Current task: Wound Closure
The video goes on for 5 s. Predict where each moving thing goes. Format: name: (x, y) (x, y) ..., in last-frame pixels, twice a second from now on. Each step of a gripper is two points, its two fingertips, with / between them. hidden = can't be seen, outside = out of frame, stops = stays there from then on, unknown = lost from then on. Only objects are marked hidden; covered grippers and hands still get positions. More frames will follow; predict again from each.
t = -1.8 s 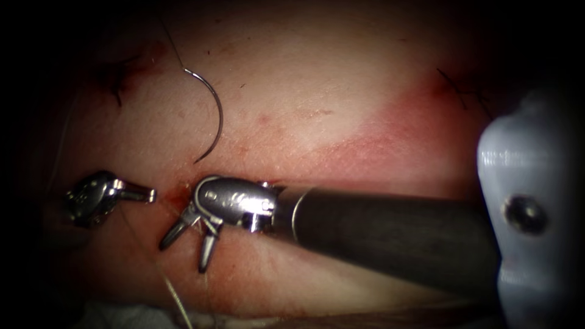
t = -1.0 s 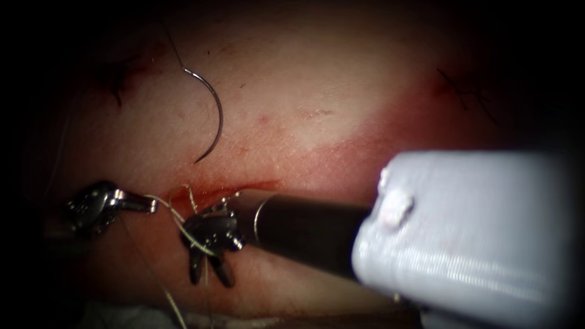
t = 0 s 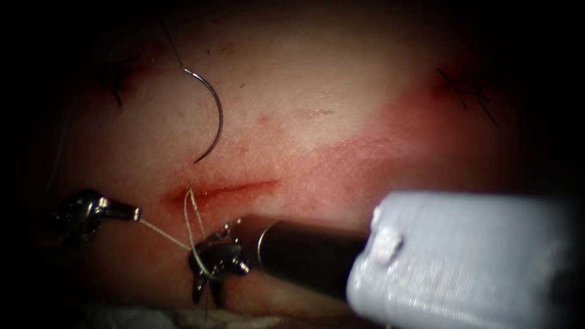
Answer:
curved suture needle: (208, 113) (208, 113) (201, 102) (172, 81) (149, 65) stops
white suture thread: (180, 244) (185, 223) (184, 208) (186, 202) (188, 198) (186, 186) (187, 198) (182, 197) (177, 196) (172, 198) (166, 201)
left gripper: (140, 210)/(138, 218) (150, 231)/(148, 239) (174, 269)/(171, 276) outside outside outside outside outside (144, 193)/(144, 207) (144, 196)/(144, 208) (144, 199)/(144, 209)
right gripper: (196, 302)/(220, 307) (199, 229)/(213, 234) (194, 154)/(199, 160) (164, 120)/(168, 126) (144, 94)/(147, 101) (138, 72)/(142, 79) (155, 72)/(162, 114) (156, 127)/(161, 171) (157, 182)/(161, 227) (156, 179)/(155, 223) (154, 162)/(147, 203)

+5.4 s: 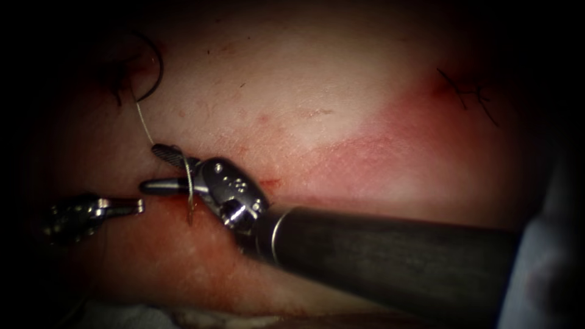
white suture thread: (161, 203) (160, 200) (158, 197) (162, 182) (165, 166) (171, 164) (181, 179) (189, 187) (186, 189) (173, 185) (172, 183)
left gripper: (144, 202)/(144, 210) (150, 198)/(151, 207) (157, 195)/(158, 203) (141, 144)/(143, 152) (126, 94)/(128, 100) (116, 64)/(119, 69) outside outside outside outside outside
right gripper: (153, 148)/(141, 187) (160, 132)/(138, 166) (167, 115)/(135, 144) (181, 158)/(160, 178) (194, 202)/(184, 213) (198, 244)/(195, 250) (196, 284)/(194, 292) (220, 310)/(218, 317) (237, 305)/(235, 312) (244, 296)/(242, 305) (232, 288)/(235, 306)

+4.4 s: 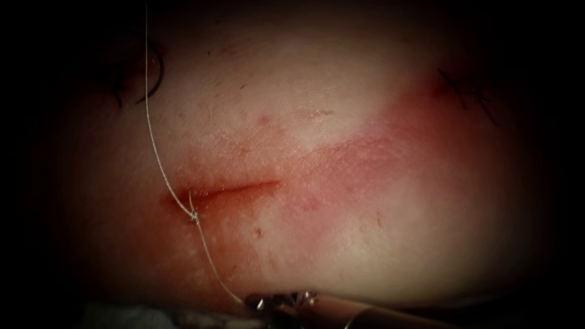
white suture thread: (174, 186) (172, 183) (171, 181) (170, 179) (175, 176) (183, 174) (182, 182) (184, 193) (185, 204) (185, 210) (185, 210)
right gripper: (246, 298)/(244, 305) (234, 289)/(236, 306) (222, 281)/(228, 307) (210, 272)/(220, 308) (202, 299)/(202, 306) (203, 316)/(203, 322) (205, 301)/(204, 312) (191, 256)/(188, 279) (177, 211)/(173, 246) (163, 184)/(158, 226) (149, 182)/(144, 223)

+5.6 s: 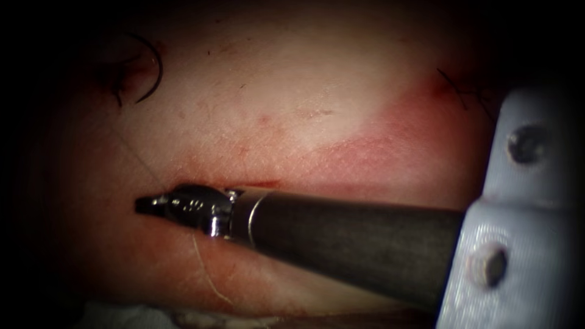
white suture thread: (181, 207) (180, 205) (179, 202) (179, 202) (179, 202) (179, 202) (179, 202) (181, 190) (208, 148) (252, 89) (254, 90)
right gripper: (136, 202)/(136, 209) (170, 189)/(167, 214) (205, 176)/(197, 218) (173, 171)/(167, 214) (145, 169)/(138, 212) (131, 172)/(124, 214) (130, 188)/(127, 209) (166, 186)/(160, 216) (232, 187)/(221, 231) (306, 200)/(293, 243) (323, 220)/(309, 262)

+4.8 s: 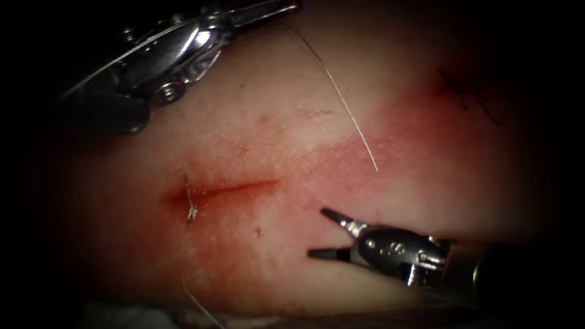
white suture thread: (250, 69) (261, 111) (284, 133) (289, 139) (289, 139) (290, 134) stops
left gripper: (298, 1)/(301, 9) (395, 25)/(397, 42) (203, 29)/(205, 100) (130, 151)/(130, 227) (222, 298)/(207, 327) (227, 273)/(219, 311) (209, 272)/(206, 309) (193, 285)/(192, 314) (234, 321)/(228, 328) (233, 308)/(224, 326) (230, 309)/(224, 323)
right gripper: (322, 210)/(307, 253) (325, 228)/(311, 269) (326, 232)/(313, 274) (326, 231)/(313, 273) (328, 231)/(315, 273) (330, 233)/(316, 274) stops

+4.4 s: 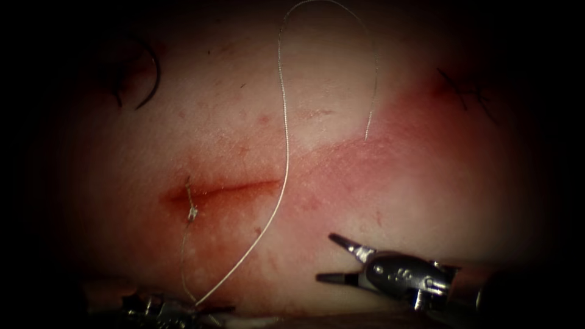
white suture thread: (286, 133) (287, 132) (287, 131) (288, 131) (279, 124) (270, 117) (261, 111) (260, 109) (261, 111) (262, 113) (267, 122)
left gripper: (233, 308)/(224, 326) (230, 309)/(224, 323) (228, 310)/(224, 320) (225, 312)/(224, 317) (199, 286)/(198, 293) (172, 261)/(172, 269) (146, 236)/(146, 245) (146, 232)/(146, 241) (146, 237)/(146, 246) (143, 238)/(143, 252) (134, 230)/(138, 269)
right gripper: (329, 236)/(316, 278) (328, 236)/(315, 278) (328, 237)/(314, 279) (327, 238)/(314, 280) (277, 233)/(267, 275) (227, 228)/(221, 270) (176, 223)/(175, 265) (164, 212)/(162, 253) (146, 198)/(142, 238) (144, 197)/(143, 236) (184, 215)/(180, 256)

